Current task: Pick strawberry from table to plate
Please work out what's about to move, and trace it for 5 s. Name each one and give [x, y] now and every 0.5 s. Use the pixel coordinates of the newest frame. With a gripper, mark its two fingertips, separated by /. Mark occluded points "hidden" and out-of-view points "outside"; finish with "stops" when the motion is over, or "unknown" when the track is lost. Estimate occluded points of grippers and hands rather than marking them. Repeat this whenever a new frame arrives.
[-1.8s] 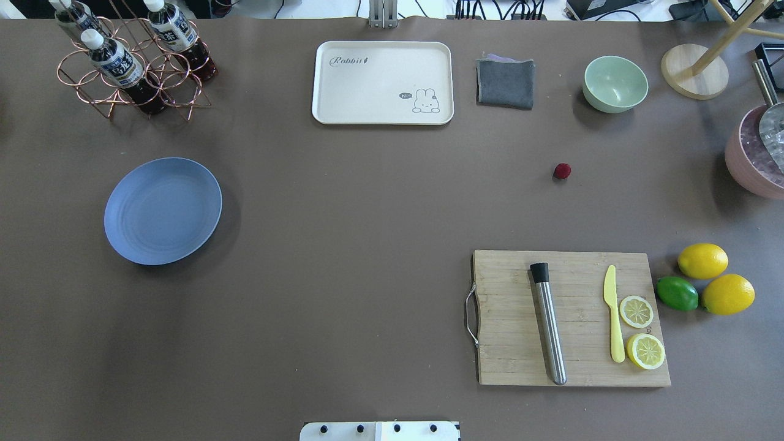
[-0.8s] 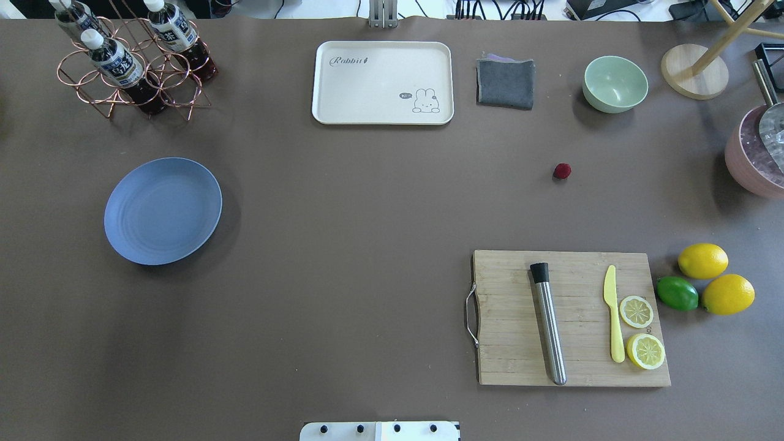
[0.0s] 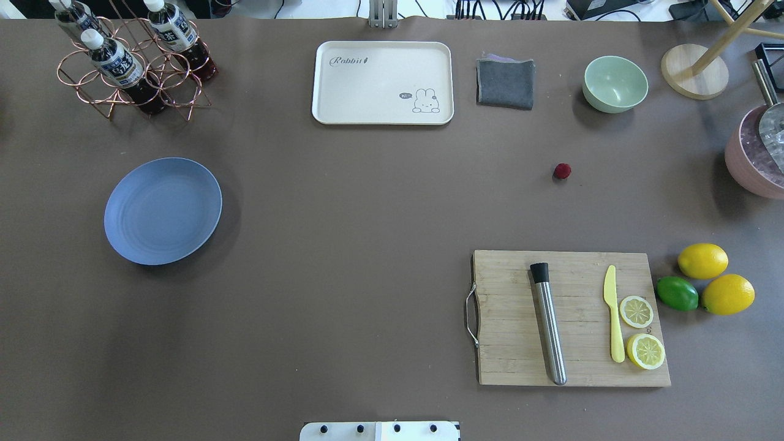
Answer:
robot's right gripper: outside outside outside outside outside outside outside outside outside outside [744, 122]/outside

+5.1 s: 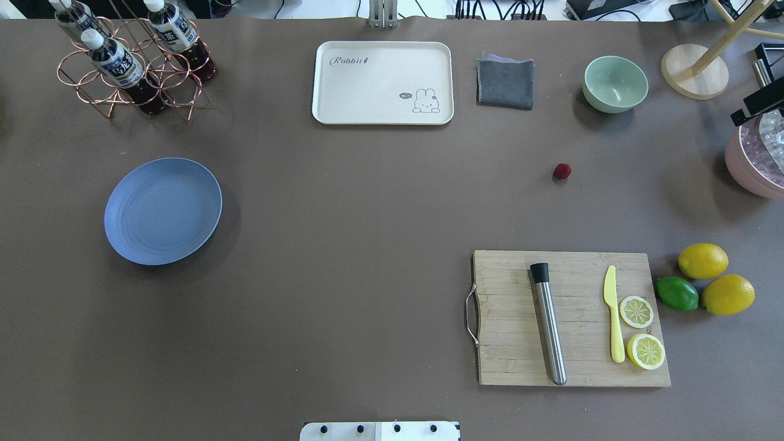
blue plate: [163, 211] [163, 211] [163, 211] [163, 211] [163, 211] [163, 211] [164, 211] [173, 214] [194, 198] [240, 176] [323, 208]
robot's left gripper: outside [24, 157]/[62, 156] [83, 188]/[119, 187] [96, 199]/[131, 198] [100, 203]/[133, 203] [109, 204]/[130, 205] [116, 204]/[124, 204] [127, 206]/[128, 206] [131, 188]/[133, 188] [183, 177]/[185, 176] [264, 215]/[265, 215]
robot's right gripper: [735, 122]/[778, 113] [668, 130]/[710, 126] [645, 140]/[687, 137] [644, 140]/[686, 138] [645, 140]/[687, 139] [644, 140]/[687, 139] [645, 140]/[688, 140] [644, 139]/[687, 140] [636, 141]/[680, 140] [597, 152]/[641, 149] [563, 161]/[607, 160]

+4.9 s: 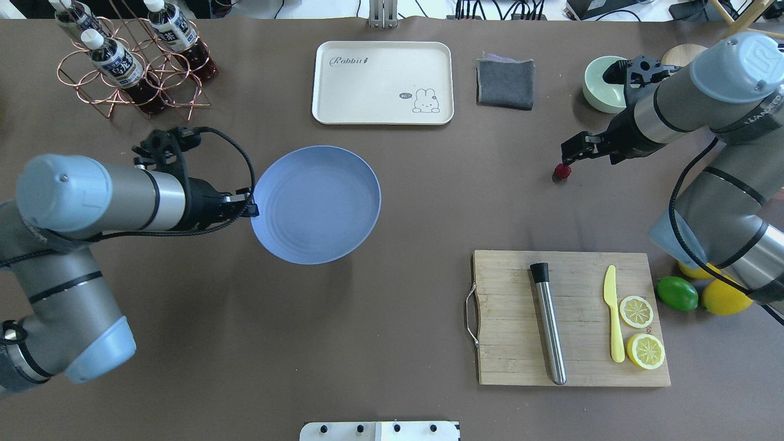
blue plate: [316, 205] [374, 228] [385, 248] [387, 256] stops
red strawberry: [562, 172] [562, 172] [562, 172] [562, 172] [562, 172] [562, 172] [562, 172] [560, 172] [557, 160] [546, 147] [500, 163]
robot's left gripper: [255, 209]/[256, 209] [316, 237]/[317, 237] [327, 257]/[328, 256] [329, 263]/[331, 263] [331, 263]/[332, 263] [332, 263]/[334, 262] [332, 261]/[333, 261] [331, 261]/[332, 261] [312, 266]/[346, 257] [277, 230]/[323, 225] [255, 185]/[304, 188]
robot's right gripper: [565, 161]/[609, 159] [559, 162]/[602, 160] [559, 165]/[602, 164] [556, 169]/[599, 168] [550, 167]/[593, 165] [550, 167]/[590, 166] [545, 170]/[582, 168] [548, 171]/[569, 170] [550, 161]/[564, 161] [540, 145]/[555, 145] [493, 158]/[508, 158]

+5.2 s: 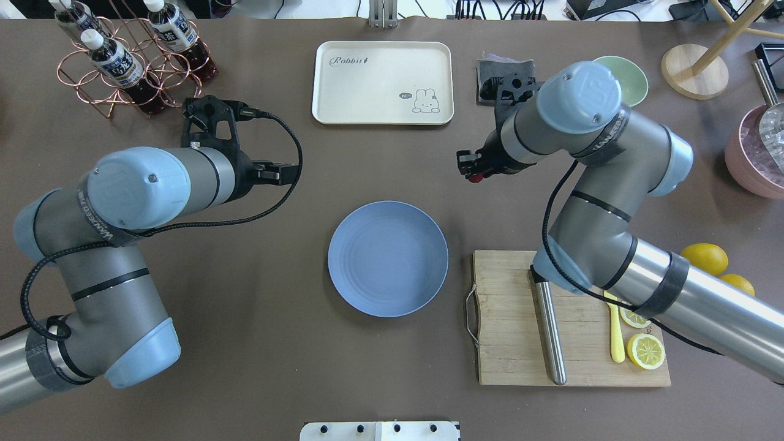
red strawberry: [474, 175] [420, 207] hidden hidden hidden [383, 265] stops
robot's left gripper: [241, 166]/[290, 170] [204, 142]/[252, 146] [132, 136]/[179, 144] [98, 121]/[145, 129] [57, 112]/[105, 121] [31, 108]/[80, 116] outside outside outside outside outside
robot's right gripper: [467, 174]/[482, 173] [407, 210]/[423, 209] [381, 246]/[398, 245] [383, 260]/[398, 259] [376, 264]/[400, 261] [376, 237]/[423, 235] [470, 179]/[521, 174] [649, 133]/[701, 123] outside outside outside

